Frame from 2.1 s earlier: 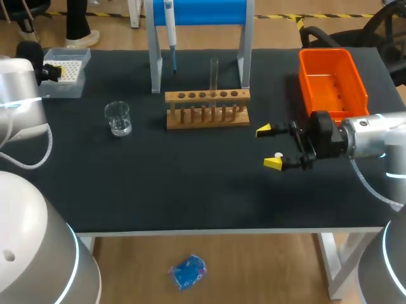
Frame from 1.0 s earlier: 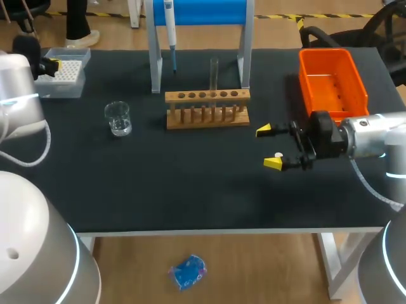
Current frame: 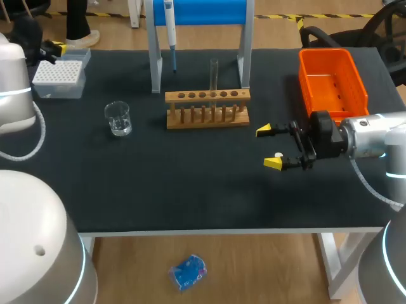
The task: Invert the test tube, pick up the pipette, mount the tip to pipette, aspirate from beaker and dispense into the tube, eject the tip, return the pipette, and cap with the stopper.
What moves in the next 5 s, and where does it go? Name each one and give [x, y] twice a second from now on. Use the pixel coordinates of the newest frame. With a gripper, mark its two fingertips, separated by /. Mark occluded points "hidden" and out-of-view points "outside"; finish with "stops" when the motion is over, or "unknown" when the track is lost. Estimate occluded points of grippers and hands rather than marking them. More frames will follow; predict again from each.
translucent blue pipette tip: [65, 54] [91, 58] [129, 79] [140, 87] [169, 103] [192, 115] [203, 120] [215, 123] [221, 125] [222, 127] [226, 131]
robot's left gripper: [64, 46]/[65, 47] [93, 46]/[95, 48] [132, 66]/[133, 68] [144, 75]/[145, 76] [174, 93]/[174, 95] [200, 105]/[201, 107] [207, 109]/[208, 111] [222, 113]/[222, 116] [227, 116]/[228, 118] stops
robot's right gripper: [262, 161]/[254, 136] [262, 161]/[254, 136] [262, 161]/[254, 136] [262, 161]/[255, 136] [255, 161]/[248, 135] [242, 159]/[235, 133] [241, 158]/[233, 132] [230, 148]/[221, 123] [220, 144]/[211, 119] [215, 136]/[211, 124] [213, 131]/[212, 129]

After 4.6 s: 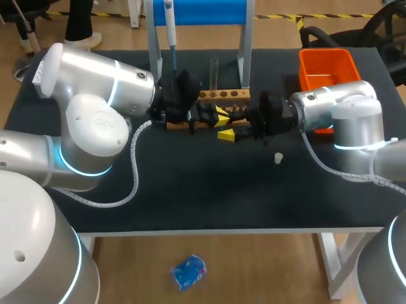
translucent blue pipette tip: [222, 128] [228, 132] [233, 135] [239, 139] [268, 145] [271, 147] stops
robot's left gripper: [228, 117]/[228, 119] [227, 118]/[228, 120] [222, 99]/[227, 114] [199, 73]/[212, 99] [197, 73]/[211, 99] [197, 74]/[211, 99] [168, 45]/[191, 63] [170, 39]/[196, 53] [162, 32]/[189, 44] [158, 21]/[187, 29] [156, 19]/[185, 24]
robot's right gripper: [215, 135]/[211, 125] [213, 131]/[212, 129] [213, 132]/[213, 131] [229, 141]/[228, 139] [258, 148]/[257, 146] [263, 149]/[262, 148] stops

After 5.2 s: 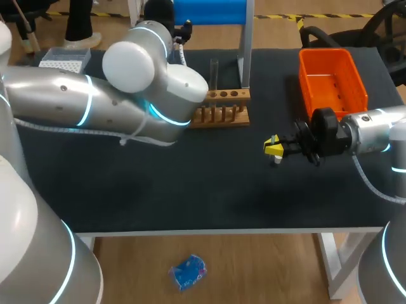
white and blue pipette: hidden hidden hidden hidden hidden hidden hidden hidden [174, 15] [181, 22] [199, 42]
robot's left gripper: [156, 18]/[185, 22] [159, 18]/[188, 21] [161, 16]/[185, 18] [163, 16]/[179, 17] [164, 16]/[177, 16] [166, 16]/[174, 16] [164, 7]/[172, 7] outside outside [180, 4]/[188, 7] [200, 28]/[207, 33]

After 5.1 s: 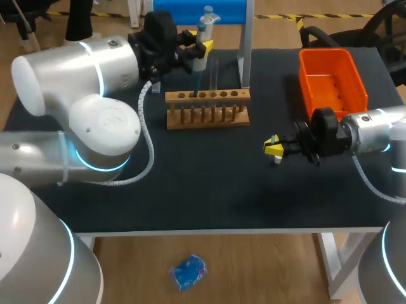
white and blue pipette: [203, 47] [204, 50] [213, 64] [230, 73] [244, 75] [247, 75] stops
translucent blue pipette tip: [271, 147] [271, 147] [271, 147] [271, 147] [271, 147] [267, 145] [256, 143] [248, 141] [241, 138] [241, 137] [242, 135]
robot's left gripper: [205, 35]/[211, 41] [204, 37]/[209, 43] [220, 59]/[224, 65] [235, 62]/[239, 70] [252, 65]/[255, 73] [255, 65]/[258, 73] stops
robot's right gripper: [263, 149]/[262, 148] [263, 149]/[262, 148] [263, 149]/[262, 148] [263, 149]/[262, 148] [263, 149]/[262, 148] [263, 149]/[262, 148] [247, 145]/[246, 143] [236, 142]/[235, 140] [231, 139]/[231, 137] [233, 136]/[233, 134] [233, 135]/[233, 133]

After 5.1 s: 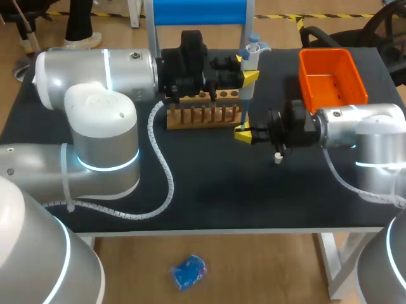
robot's right gripper: [233, 134]/[232, 133] [231, 134]/[230, 132] [231, 135]/[230, 133] [230, 135]/[230, 133] [231, 133]/[231, 131] [231, 131]/[231, 129] [231, 129]/[231, 128] [231, 128]/[231, 126] [229, 128]/[229, 126] [231, 124]/[231, 122] [230, 129]/[231, 120]

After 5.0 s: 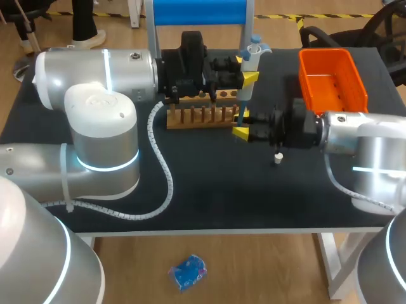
white and blue pipette: [248, 75] [248, 74] [229, 67] [210, 59] [192, 49] [140, 40] [119, 43] [114, 45] [108, 48] [107, 51] [108, 52]
translucent blue pipette tip: [238, 132] [237, 132] [222, 124] [205, 116] [192, 105] [143, 95] [126, 98] [120, 98] [115, 98] stops
robot's left gripper: [255, 65]/[258, 73] [255, 65]/[258, 73] [229, 49]/[234, 56] [218, 53]/[223, 60] [195, 39]/[200, 46] [138, 29]/[145, 35] [119, 31]/[127, 37] [117, 32]/[124, 38] [107, 37]/[114, 43] [107, 41]/[113, 47] [107, 42]/[114, 48]
robot's right gripper: [230, 129]/[231, 120] [242, 145]/[236, 120] [254, 146]/[244, 120] [254, 146]/[244, 120] [249, 144]/[240, 120] [217, 142]/[213, 117] [203, 135]/[199, 110] [200, 129]/[197, 104] [185, 119]/[184, 94] [176, 119]/[179, 95] [168, 127]/[174, 101]

